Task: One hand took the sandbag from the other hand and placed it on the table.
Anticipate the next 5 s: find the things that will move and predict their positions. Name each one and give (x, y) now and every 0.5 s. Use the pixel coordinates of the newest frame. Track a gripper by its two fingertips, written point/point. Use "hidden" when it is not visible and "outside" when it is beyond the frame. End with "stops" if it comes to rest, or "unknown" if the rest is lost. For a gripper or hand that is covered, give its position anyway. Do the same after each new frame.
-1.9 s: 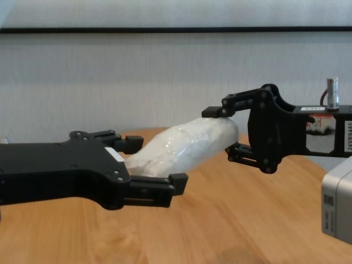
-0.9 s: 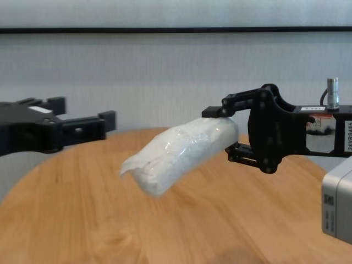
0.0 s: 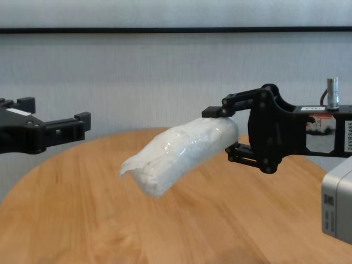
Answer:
white plastic-wrapped sandbag: (180, 152) (216, 138) (252, 124) (285, 114) (305, 117) (312, 121) (313, 130) (307, 140) (294, 157) (285, 174) (284, 179)
robot's right gripper: (207, 145)/(204, 121) (218, 137)/(214, 114) (260, 121)/(257, 98) (305, 113)/(302, 91) (327, 115)/(324, 94) (334, 119)/(332, 99) (334, 131)/(332, 112) (327, 142)/(325, 125) (313, 158)/(310, 141) (305, 175)/(300, 158) (307, 177)/(301, 160)

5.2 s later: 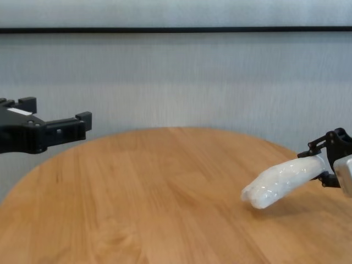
white plastic-wrapped sandbag: (284, 180) (283, 182) (284, 187) (286, 191) (287, 191) (286, 191) (283, 191) (280, 192) (283, 198) (286, 203) (287, 204)
robot's right gripper: (306, 178)/(301, 161) (306, 178)/(300, 162) (307, 181)/(299, 158) (309, 188)/(297, 152) (311, 191)/(296, 148) (311, 191)/(296, 148) (307, 190)/(294, 146) (306, 190)/(296, 145) (318, 191)/(308, 145) (319, 176)/(313, 129) (284, 129)/(291, 81)

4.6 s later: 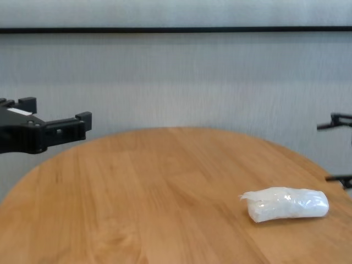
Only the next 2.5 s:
robot's right gripper: (317, 173)/(311, 125) (280, 124)/(288, 76) (253, 89)/(273, 42) (236, 72)/(265, 27) (215, 80)/(246, 35) (207, 102)/(239, 55)

